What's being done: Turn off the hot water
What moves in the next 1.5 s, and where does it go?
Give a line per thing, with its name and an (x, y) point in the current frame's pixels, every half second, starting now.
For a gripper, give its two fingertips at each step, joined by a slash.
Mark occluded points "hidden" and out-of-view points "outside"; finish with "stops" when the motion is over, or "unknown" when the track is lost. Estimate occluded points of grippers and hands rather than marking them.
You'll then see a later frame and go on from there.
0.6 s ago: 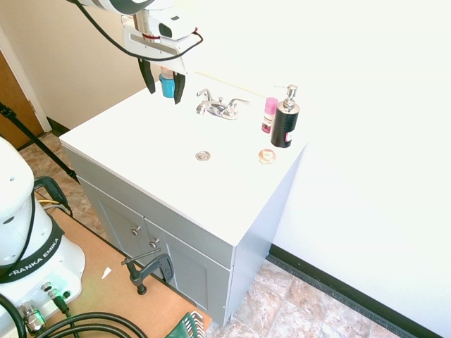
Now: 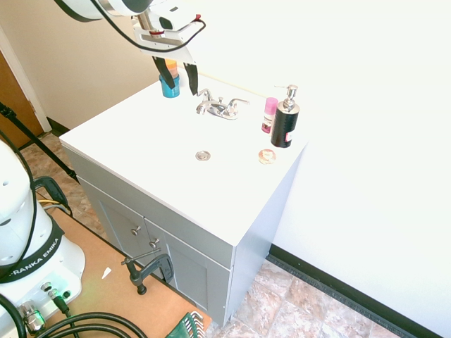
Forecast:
robot gripper with black fingers: (173, 88)/(195, 95) (191, 88)/(211, 91) (206, 89)/(224, 89) (201, 93)/(218, 93)

